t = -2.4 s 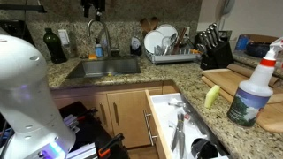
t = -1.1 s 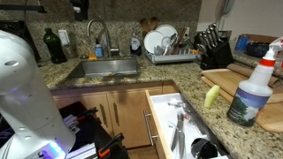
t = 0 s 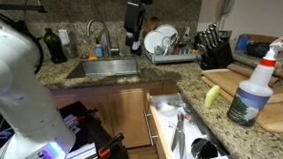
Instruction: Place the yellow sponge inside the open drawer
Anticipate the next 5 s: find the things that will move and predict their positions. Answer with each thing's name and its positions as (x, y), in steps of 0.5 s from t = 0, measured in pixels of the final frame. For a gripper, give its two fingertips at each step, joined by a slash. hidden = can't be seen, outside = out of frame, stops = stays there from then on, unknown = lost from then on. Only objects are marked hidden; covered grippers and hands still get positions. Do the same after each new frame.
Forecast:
gripper: (131, 46)/(136, 41) (159, 46)/(165, 43) (161, 44)/(164, 42) (184, 52)/(172, 50) (198, 55)/(179, 53) (201, 58)/(178, 54) (197, 75)/(175, 67) (222, 80)/(196, 75) (243, 54)/(214, 61) (239, 48)/(211, 55) (233, 66)/(206, 71)

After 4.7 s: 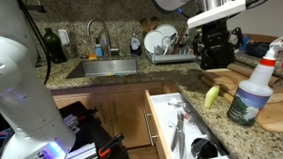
yellow sponge: (212, 96) (212, 96) (212, 96) (212, 96) (212, 96) (212, 96) (212, 96) (211, 96) (207, 95) (194, 90) (178, 89)
gripper: (233, 59)/(206, 63) (239, 66)/(212, 70) (243, 62)/(216, 67) (229, 76)/(205, 76) (227, 82)/(204, 81) (223, 89)/(201, 88) (219, 93)/(198, 90) (218, 94)/(198, 90) (212, 95)/(203, 93) (201, 89)/(198, 88) (179, 86)/(177, 85)

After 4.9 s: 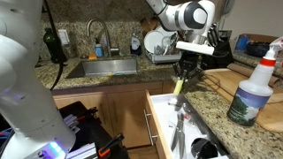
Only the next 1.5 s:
yellow sponge: (179, 85) (175, 100) (170, 114) (168, 124)
gripper: (183, 86)/(180, 85) (179, 94)/(177, 93) (186, 100)/(175, 97) (202, 84)/(182, 83)

